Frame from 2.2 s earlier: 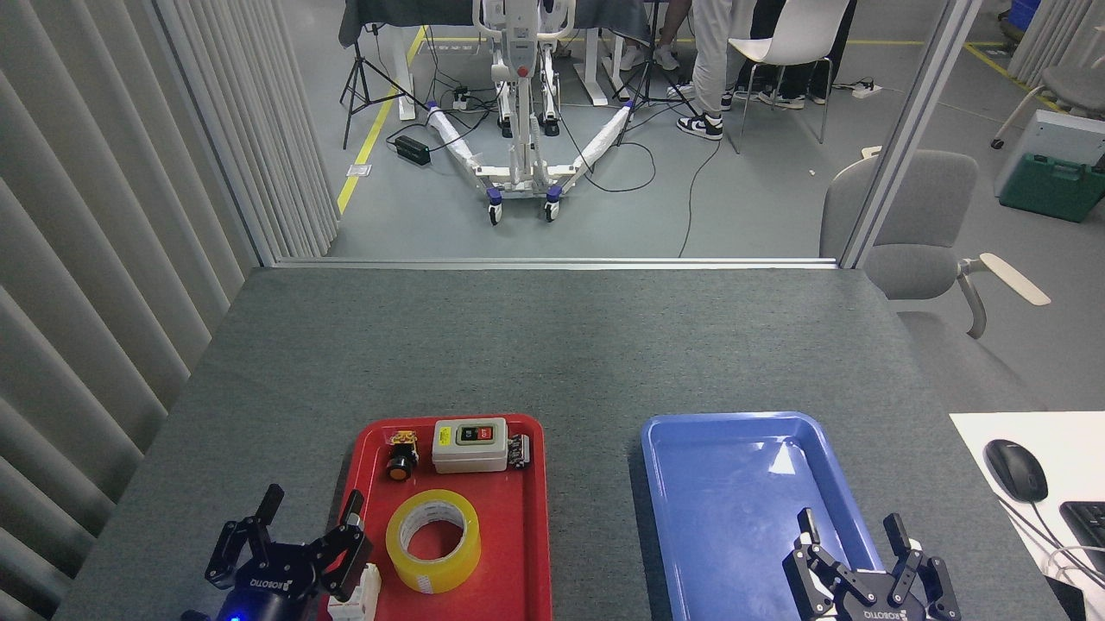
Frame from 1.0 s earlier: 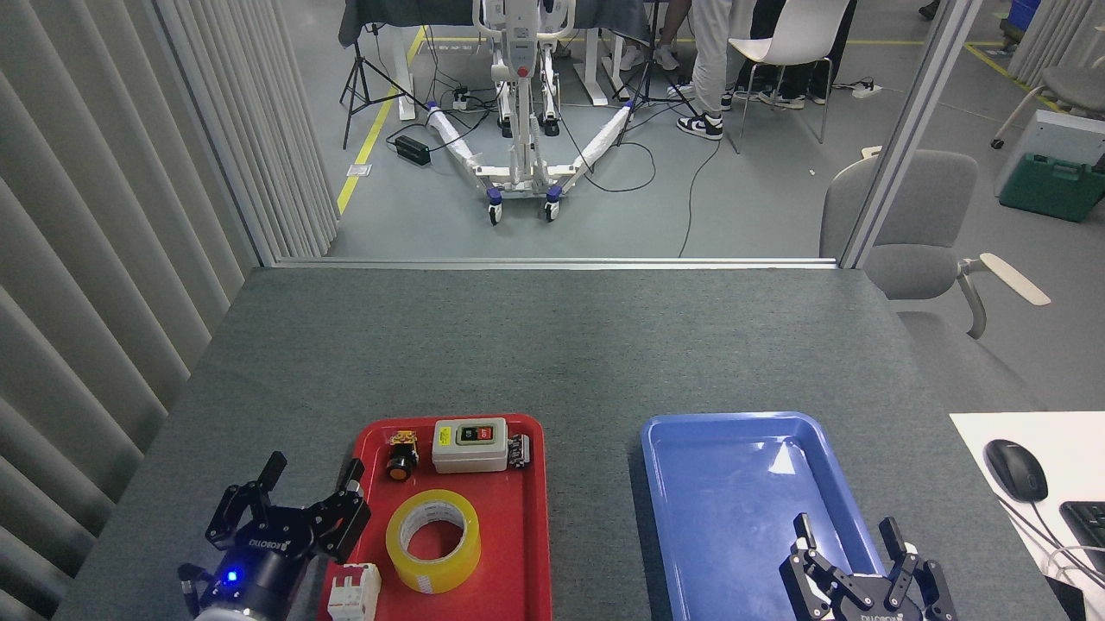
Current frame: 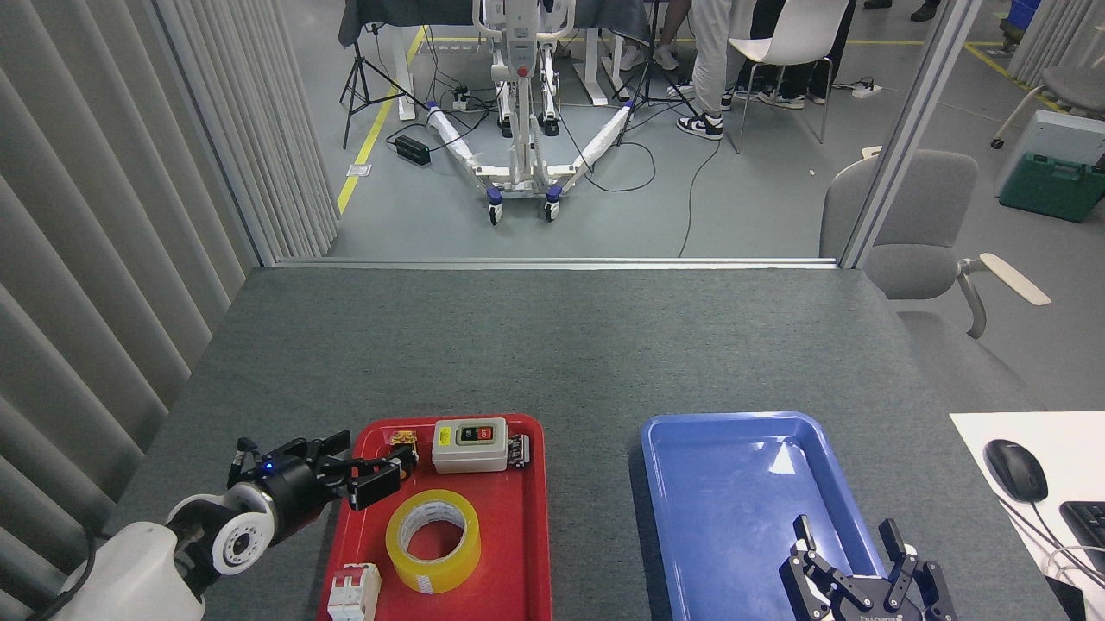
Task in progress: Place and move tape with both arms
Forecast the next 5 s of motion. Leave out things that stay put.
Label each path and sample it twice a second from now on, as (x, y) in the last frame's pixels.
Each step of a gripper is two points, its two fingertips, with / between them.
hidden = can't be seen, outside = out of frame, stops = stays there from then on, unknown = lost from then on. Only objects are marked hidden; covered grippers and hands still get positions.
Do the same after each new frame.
yellow tape roll: (433, 540) (433, 540) (433, 540) (433, 540) (440, 540) (547, 487) (607, 489) (645, 495) (685, 534) (705, 549) (715, 562)
robot's left gripper: (354, 439)/(408, 453) (373, 481)/(427, 502) (392, 507)/(440, 527) (398, 534)/(409, 538) (418, 527)/(422, 529) (535, 463)/(536, 464) (639, 477)/(640, 477) (641, 485)/(642, 485) (686, 526)/(686, 526) (701, 533)/(702, 533) (711, 539)/(721, 548)
robot's right gripper: (882, 519)/(802, 516) (882, 519)/(802, 516) (881, 519)/(801, 517) (880, 520)/(800, 518) (882, 518)/(802, 516) (877, 517)/(795, 521) (829, 540)/(761, 589) (802, 530)/(736, 593) (730, 521)/(663, 580) (691, 565)/outside (659, 588)/(655, 592)

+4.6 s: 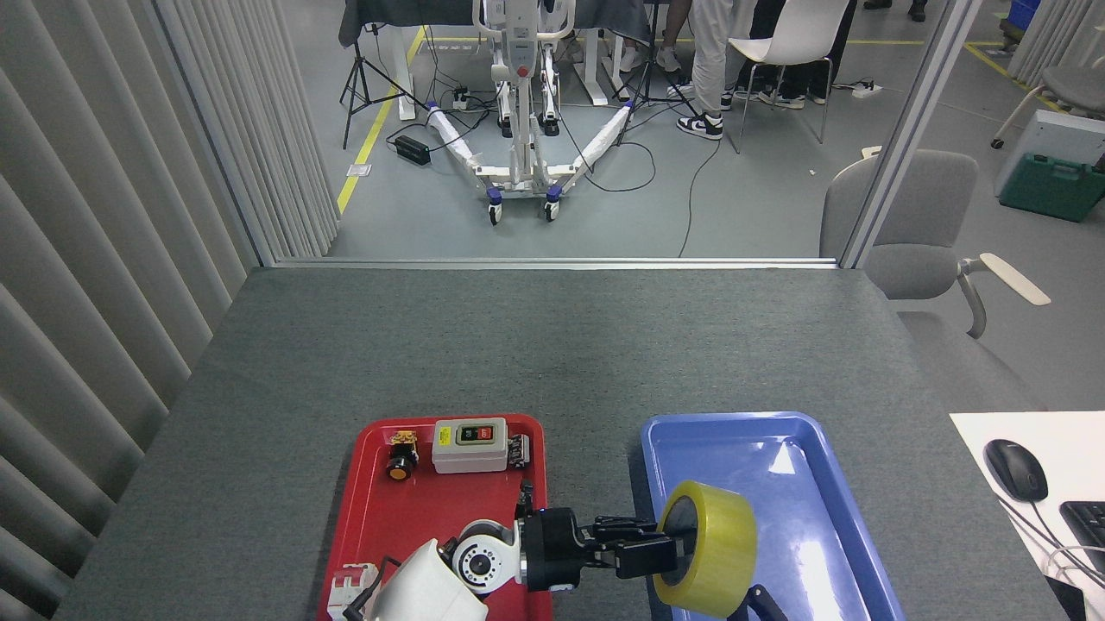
yellow tape roll: (706, 549) (716, 564) (746, 573) (791, 548) (836, 486) (833, 480) (832, 526) (825, 536) (812, 533) (793, 516) (793, 516)
robot's left gripper: (703, 533)/(703, 534) (707, 539)/(723, 553) (671, 490)/(693, 503) (517, 433)/(536, 431) (361, 411)/(409, 416) (278, 416)/(344, 423) (236, 446)/(314, 442) (192, 416)/(269, 410) (224, 432)/(309, 432) (199, 453)/(282, 450) (191, 461)/(273, 458)
robot's right gripper: (690, 566)/outside (660, 596)/(660, 596) outside (747, 577)/(747, 577) (794, 507)/(794, 507) (795, 497)/(795, 497) (798, 542)/(798, 542) (807, 553)/(790, 555) (826, 546)/(767, 550) (853, 525)/(791, 521) (920, 467)/(852, 459)

